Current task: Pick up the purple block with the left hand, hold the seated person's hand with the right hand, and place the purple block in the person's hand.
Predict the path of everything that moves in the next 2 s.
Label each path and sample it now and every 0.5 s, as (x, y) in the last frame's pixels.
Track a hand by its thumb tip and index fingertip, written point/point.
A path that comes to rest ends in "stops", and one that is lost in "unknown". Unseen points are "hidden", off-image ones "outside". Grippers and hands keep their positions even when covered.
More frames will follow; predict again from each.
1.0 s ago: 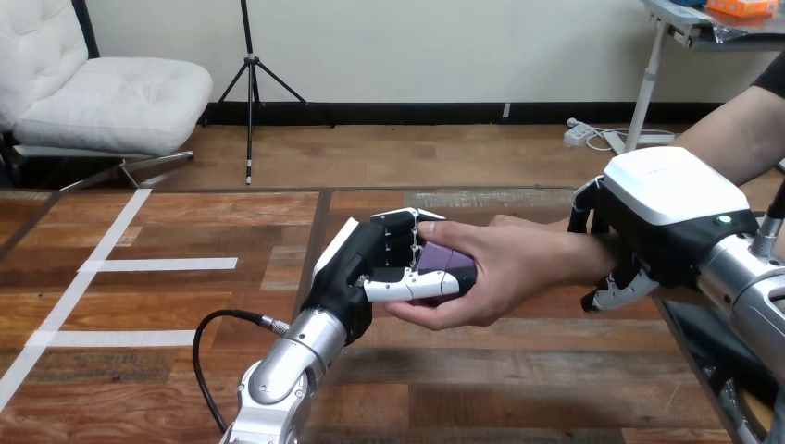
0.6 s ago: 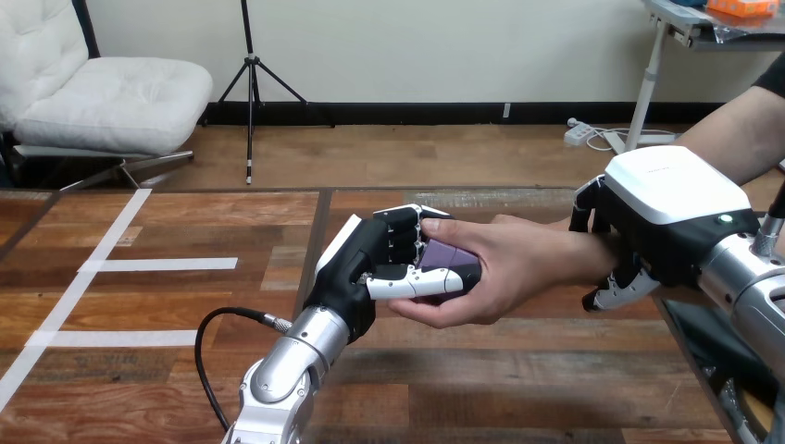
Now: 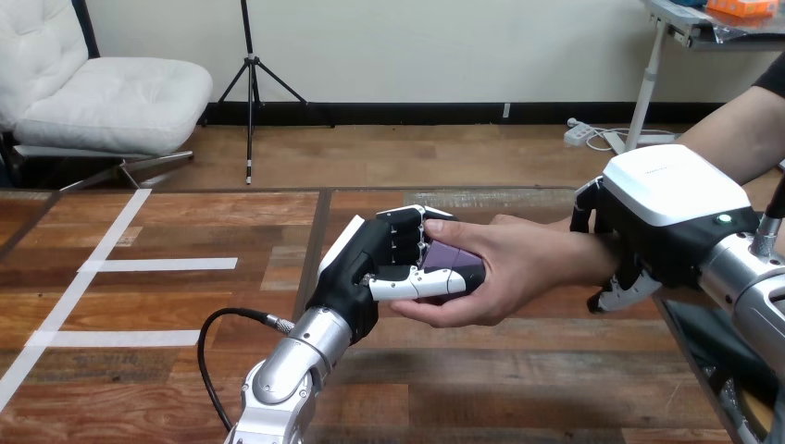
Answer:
purple block: (450, 271) (453, 274) (455, 287) (450, 285) (446, 280)
left robot hand: (482, 275)/(451, 221) (485, 277)/(455, 222) (497, 287)/(489, 237) (504, 280)/(494, 211) (499, 275)/(488, 202)
right robot hand: (590, 304)/(575, 237) (595, 309)/(573, 234) (595, 315)/(570, 235) (589, 309)/(557, 211) (568, 281)/(551, 180)
human hand on the left: (426, 227)/(390, 305) (427, 229)/(391, 308) (427, 248)/(397, 319) (424, 243)/(391, 318) (422, 238)/(388, 314)
human hand on the right: (489, 224)/(471, 250) (489, 224)/(471, 251) (485, 228)/(466, 255) (478, 227)/(461, 255) (472, 228)/(456, 255)

